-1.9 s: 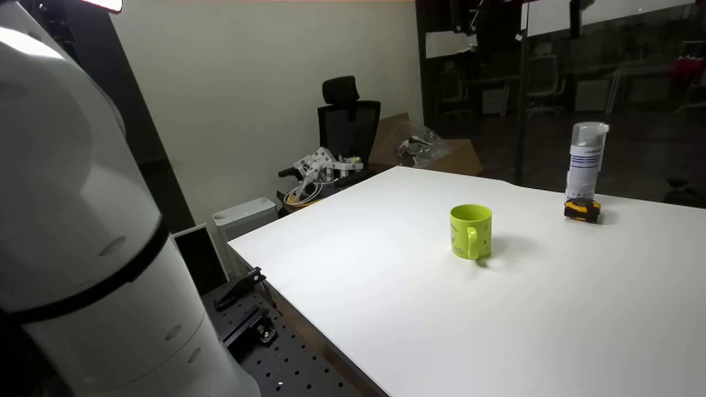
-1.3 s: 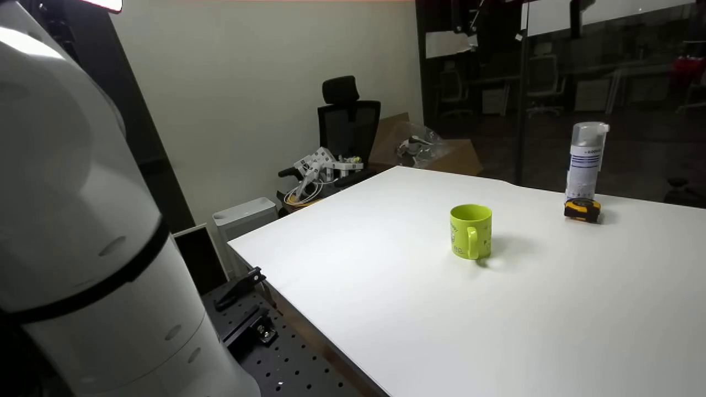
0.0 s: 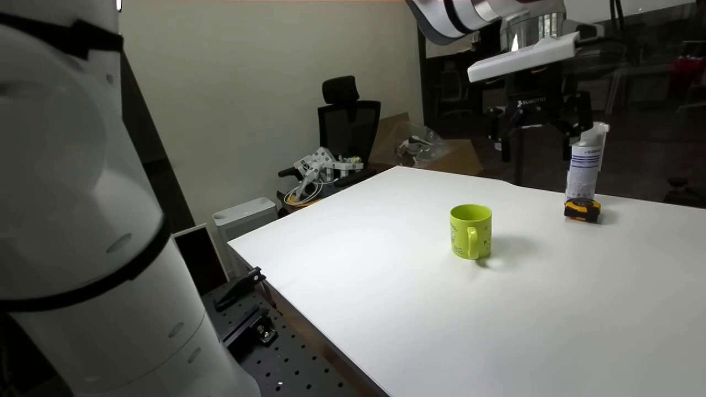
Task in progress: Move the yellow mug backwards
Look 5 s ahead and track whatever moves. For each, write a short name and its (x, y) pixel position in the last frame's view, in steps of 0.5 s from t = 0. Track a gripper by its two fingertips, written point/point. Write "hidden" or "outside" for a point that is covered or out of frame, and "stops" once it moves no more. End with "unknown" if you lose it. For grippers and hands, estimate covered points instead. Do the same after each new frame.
gripper: (565, 159)/(510, 161) (560, 161)/(507, 164) (527, 184)/(482, 184) (506, 205)/(465, 202) (500, 215)/(461, 208) (503, 223)/(464, 213) (504, 231)/(465, 219) (515, 239)/(474, 224) (524, 228)/(483, 214) (527, 224)/(485, 211) (526, 241)/(485, 226)

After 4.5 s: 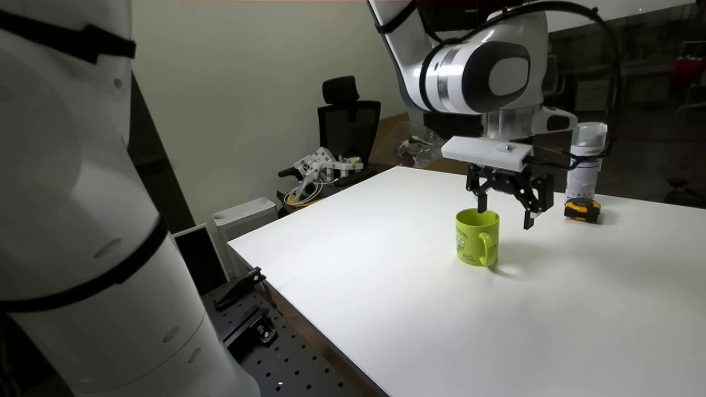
yellow-green mug: (478, 237) (478, 237) (481, 237) (482, 235) (483, 233) (483, 222) (485, 208) (490, 203) (496, 198) stops
gripper: (528, 225)/(485, 211) (525, 242)/(485, 227) (514, 241)/(495, 234) (505, 234)/(501, 232) (505, 234)/(501, 232) (503, 224)/(499, 223) (505, 208)/(502, 207) (510, 204)/(506, 203) (513, 197)/(510, 196) (518, 197)/(508, 196) (527, 190)/(500, 187)

